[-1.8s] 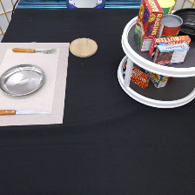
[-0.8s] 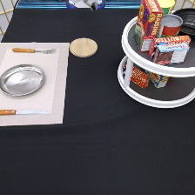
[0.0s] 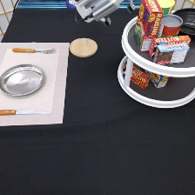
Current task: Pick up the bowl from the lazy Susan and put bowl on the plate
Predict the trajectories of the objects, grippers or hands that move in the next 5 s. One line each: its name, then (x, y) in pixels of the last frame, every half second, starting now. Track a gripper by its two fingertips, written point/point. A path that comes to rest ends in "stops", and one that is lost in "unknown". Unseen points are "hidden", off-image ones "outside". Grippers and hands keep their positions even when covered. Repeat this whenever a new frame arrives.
black bowl: (188, 21) (188, 21) (188, 21) (187, 20) (185, 19) (182, 17) stops
red raisins box: (148, 23) (148, 23) (148, 23) (152, 26) (155, 29) (163, 33) stops
green parmesan cheese can: (161, 15) (161, 15) (161, 15) (161, 16) (161, 18) (161, 20) stops
red tin can: (170, 29) (170, 29) (170, 29) (173, 29) (175, 30) (180, 30) stops
orange butter box: (170, 47) (170, 47) (170, 47) (174, 47) (178, 48) (185, 47) (186, 47) stops
blue and brown chocolate box: (171, 54) (171, 54) (171, 54) (177, 54) (183, 54) (192, 54) (193, 53) stops
orange butter box: (136, 76) (136, 76) (136, 76) (139, 78) (141, 81) (148, 84) (149, 85) stops
gripper: (110, 24)/(130, 12) (115, 30)/(134, 17) (118, 38)/(137, 25) (118, 42)/(137, 30) (121, 48)/(140, 38) (122, 53)/(142, 44) (120, 47)/(139, 36) (117, 35)/(137, 22) (116, 32)/(135, 16) (121, 37)/(140, 23) (118, 42)/(137, 29)

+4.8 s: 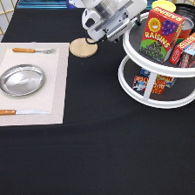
black bowl: (181, 17) (180, 17) (176, 17) (171, 17) (168, 16) (168, 16) (168, 16) (168, 16) (167, 17) (164, 17) (158, 19)
red raisins box: (162, 34) (163, 35) (170, 37) (178, 39) (184, 40) (184, 40) (184, 40) (184, 40) (185, 40) (188, 40) (193, 40)
green parmesan cheese can: (161, 21) (160, 21) (161, 24) (162, 26) (163, 28) (163, 28) (163, 28) (163, 28) (164, 29) (166, 30) (170, 32)
orange butter box: (149, 85) (150, 86) (157, 87) (163, 88) (168, 89) (168, 89) (168, 89) (168, 89) (170, 89) (174, 88) (180, 86)
blue and yellow popcorn box: (158, 76) (159, 76) (160, 75) (161, 74) (161, 74) stops
blue and yellow pineapple can: hidden hidden hidden hidden (133, 63) (133, 63) (133, 63) (133, 63) (133, 64) (133, 66) (135, 71)
gripper: (119, 40)/(138, 27) (117, 46)/(137, 32) (119, 51)/(139, 38) (121, 59)/(142, 46) (120, 53)/(141, 38) (117, 39)/(137, 21) (117, 36)/(136, 19) (117, 42)/(136, 26) (117, 43)/(135, 28) (117, 48)/(136, 33) (119, 54)/(139, 40)

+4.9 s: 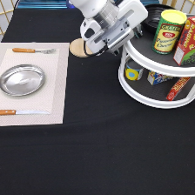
black bowl: (159, 19) (154, 22) (153, 23) (153, 23) (153, 23) (153, 23) (153, 23) (153, 23) (153, 23) (153, 23) (153, 21)
green parmesan cheese can: (169, 32) (175, 34) (177, 34) stops
orange butter box: (179, 87) (185, 83) (187, 82) stops
blue and yellow pineapple can: (134, 70) (139, 75) (140, 77) stops
gripper: (119, 53)/(138, 38) (121, 60)/(142, 47) (114, 57)/(135, 42) (103, 37)/(125, 18) (105, 14)/outside (118, 8)/outside (122, 9)/outside (125, 16)/(149, 9) (125, 19)/(149, 13) (123, 20)/(145, 15) (129, 16)/(137, 15)

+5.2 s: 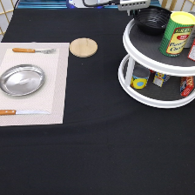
black bowl: (154, 20) (154, 11) (143, 2) (118, 2) (92, 7) (68, 18) (51, 31) (39, 42) (25, 54) (19, 65) (20, 71)
gripper: (133, 14)/(134, 14) (133, 4)/(133, 4) outside outside outside (51, 5)/(51, 5) (39, 18)/(39, 18) (33, 25)/(34, 25) (27, 36)/(27, 37) (20, 50)/(20, 50) (23, 56)/(23, 56)

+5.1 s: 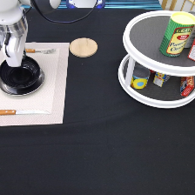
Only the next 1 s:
gripper: (24, 57)/(24, 57) (25, 58)/(25, 59) (22, 50)/(19, 59)

